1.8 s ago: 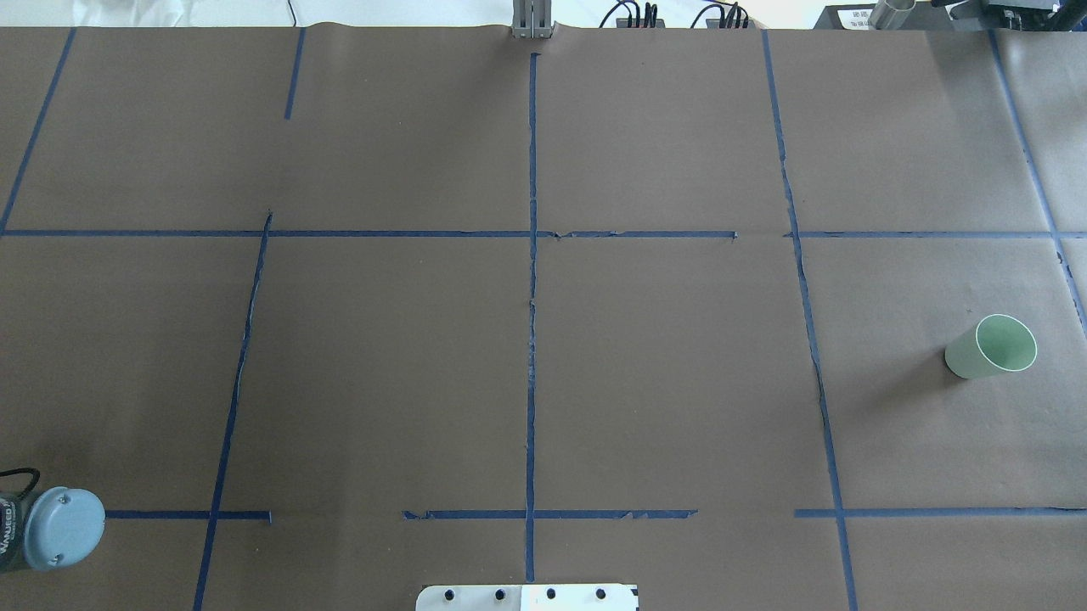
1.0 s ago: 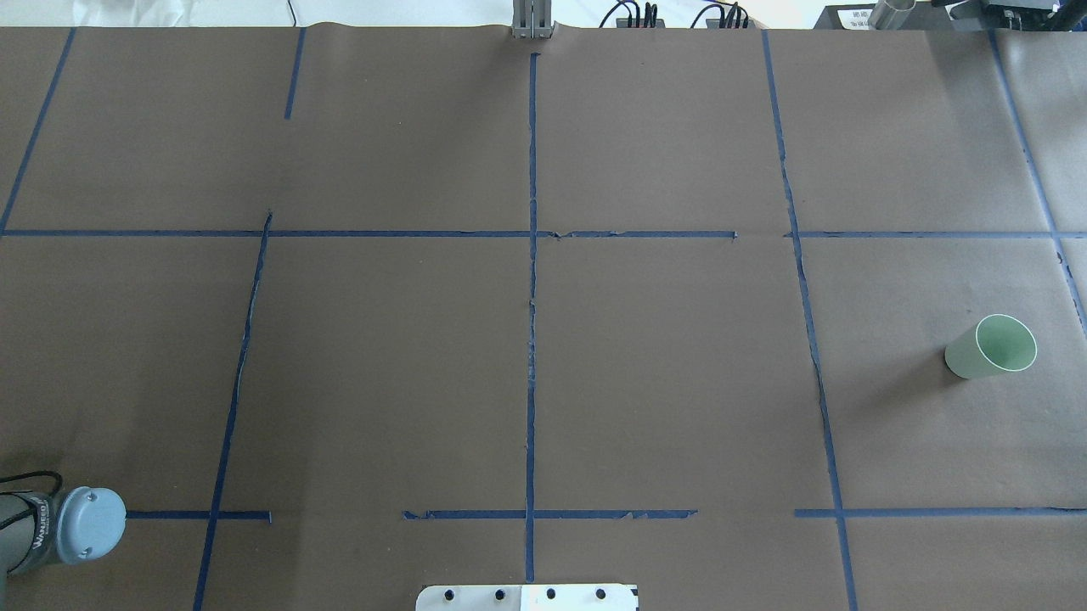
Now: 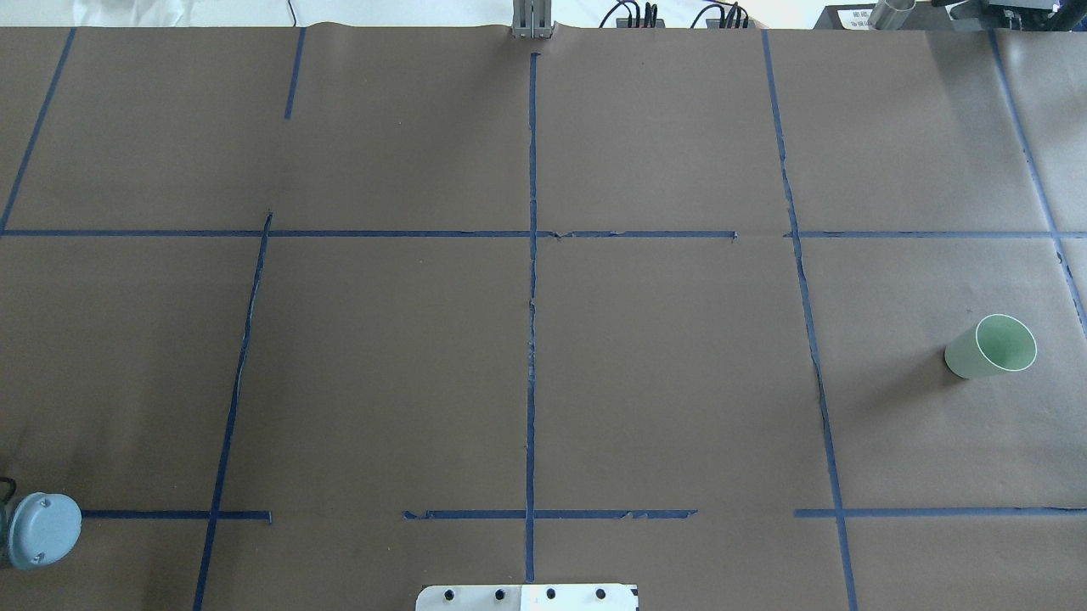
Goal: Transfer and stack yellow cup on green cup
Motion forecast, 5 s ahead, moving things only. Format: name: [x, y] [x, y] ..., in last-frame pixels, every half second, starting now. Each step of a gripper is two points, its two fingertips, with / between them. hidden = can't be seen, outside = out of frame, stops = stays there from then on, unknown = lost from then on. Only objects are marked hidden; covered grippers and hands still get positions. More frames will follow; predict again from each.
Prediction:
yellow cup: hidden hidden hidden hidden hidden hidden hidden hidden [2, 146] [79, 109] [195, 54]
robot's left gripper: outside outside outside outside outside outside outside outside outside [25, 85]/[68, 60] [183, 59]/[228, 45]

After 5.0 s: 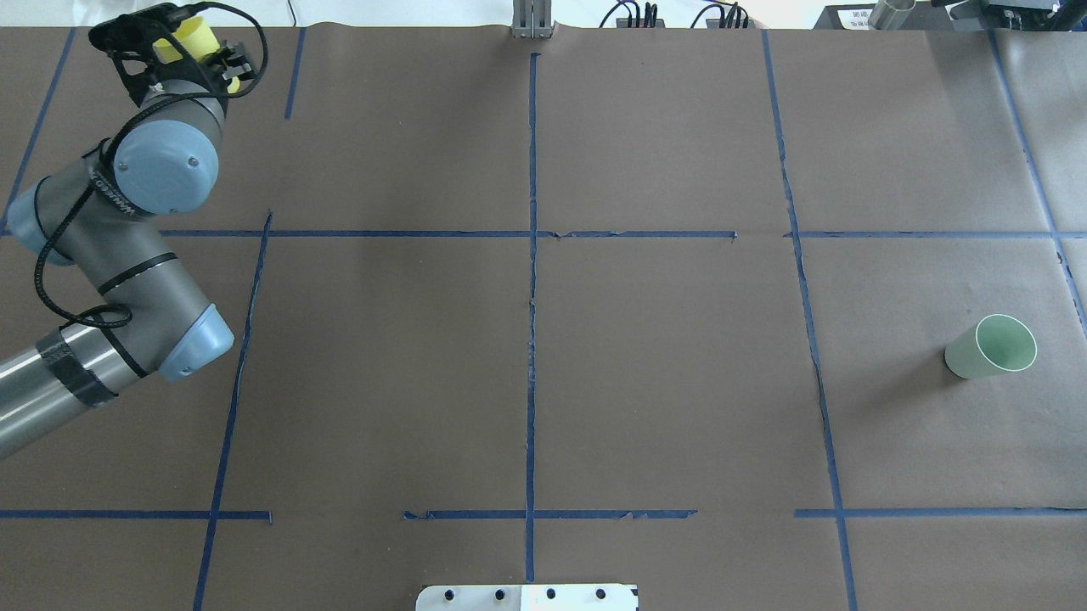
yellow cup: [195, 54] [333, 66] [443, 93] [535, 131] [547, 139] [551, 145] [555, 152] stops
robot's left gripper: [183, 59]/[228, 45] [311, 61]/[360, 57] [424, 95]/[472, 95] [508, 127]/[557, 129] [523, 135]/[571, 137] [527, 142]/[575, 144] [530, 148]/[578, 151] stops
robot's right gripper: outside outside outside [1066, 177]/outside [957, 141]/[1022, 137] [822, 125]/[891, 126] [678, 97]/[750, 103] [578, 96]/[651, 106] [551, 137]/[621, 144] [557, 147]/[614, 152] [560, 151]/[597, 154]

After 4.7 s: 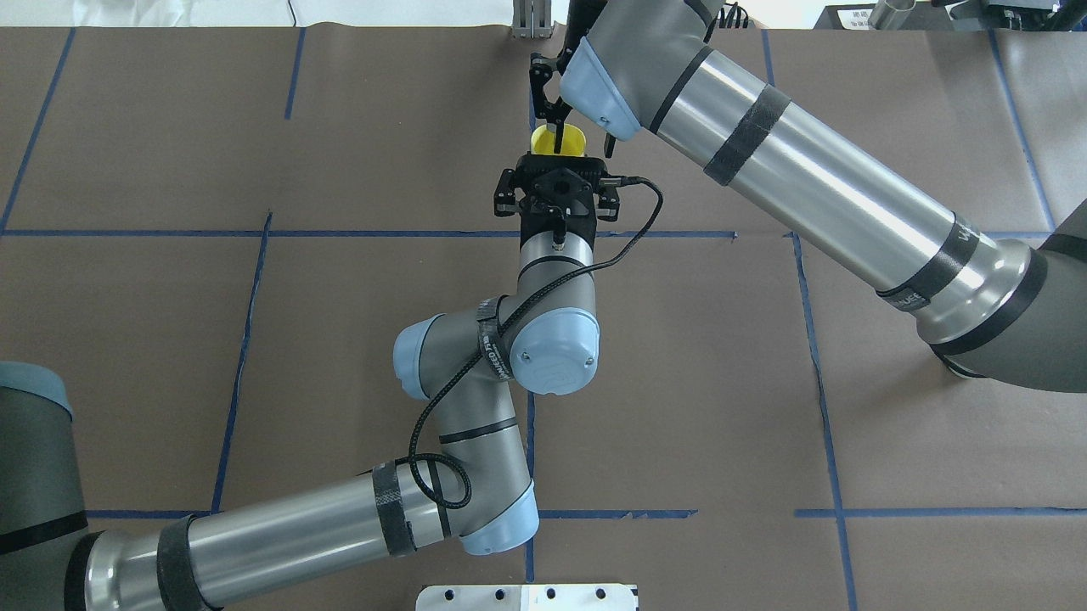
yellow cup: [557, 158] [557, 158] [557, 158] [557, 158] [557, 158] [555, 159] [552, 160] [542, 131] [535, 88] [579, 31] [683, 22]
robot's left gripper: [534, 153]/[582, 156] [534, 153]/[582, 155] [534, 154]/[582, 157] [533, 154]/[581, 157] [533, 154]/[581, 157] [533, 154]/[581, 156] [518, 157]/[587, 161] [510, 162]/[578, 167] [508, 177]/[575, 182] [497, 181]/[564, 186] [468, 143]/[536, 154]
robot's right gripper: [558, 148]/[608, 153] [560, 152]/[596, 155] [568, 155]/[600, 157] [572, 158]/[601, 159] [577, 162]/[593, 163] [584, 163]/[587, 164] [585, 162]/[588, 162] [577, 146]/[580, 146] [570, 85]/[573, 85] [618, 20]/[621, 21] [714, 15]/[717, 15]

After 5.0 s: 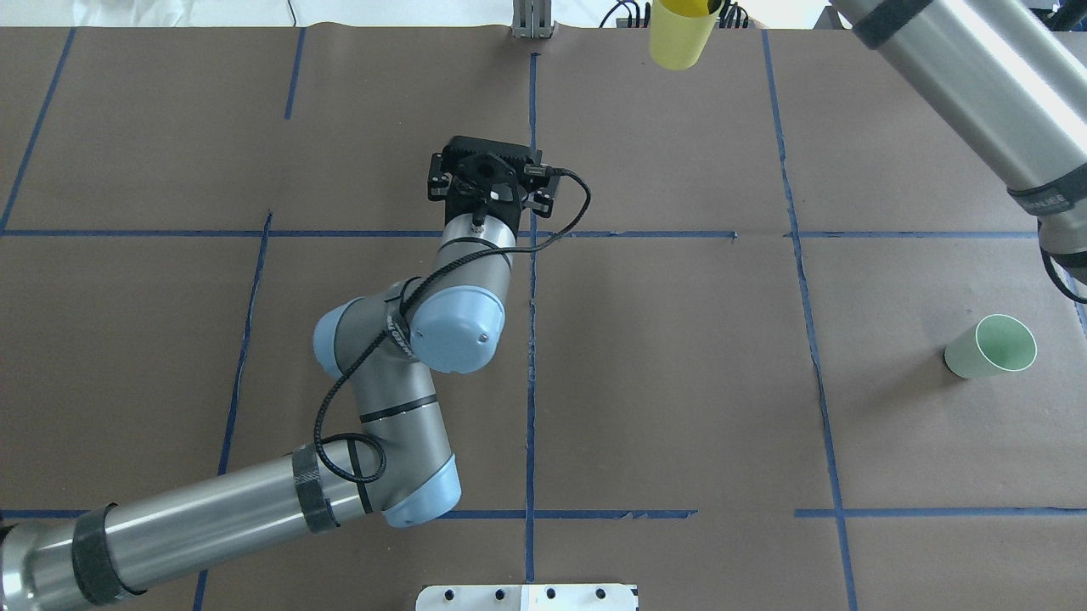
yellow cup: [683, 22] [773, 85] [864, 148] [957, 218] [1036, 292] [1047, 314] [1042, 313] [1037, 314] [1031, 319] [1019, 328] [1008, 338]
robot's left gripper: [468, 143]/[536, 154] [392, 97]/[461, 117] [306, 101]/[371, 121] [219, 126]/[283, 147] [153, 160]/[216, 177] [136, 173]/[200, 189] [137, 171]/[201, 188] [137, 171]/[201, 188] [137, 171]/[201, 188] [138, 171]/[202, 188] [108, 164]/[170, 185]
robot's right gripper: [714, 15]/[717, 15] [809, 58]/[812, 58] [892, 133]/[895, 133] [992, 219]/[995, 219] [1072, 290]/[1075, 289] [1085, 317]/outside [1076, 312]/[1078, 312] [1068, 313]/[1070, 313] [1064, 315]/[1068, 315] [1045, 318]/outside outside

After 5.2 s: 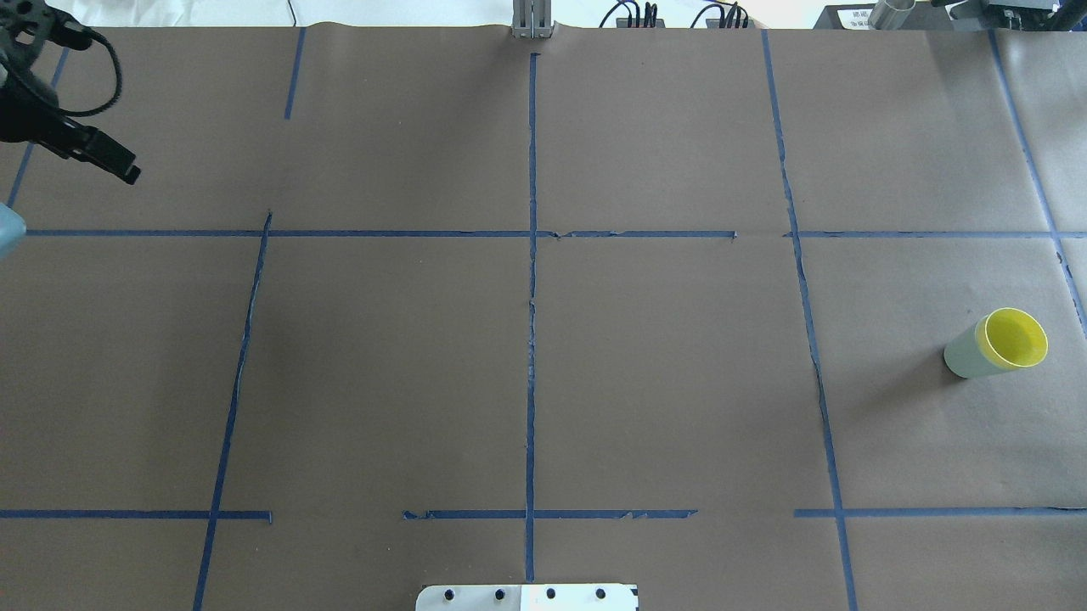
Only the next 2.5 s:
robot's left gripper: [70, 152]/[132, 176] outside outside outside stops

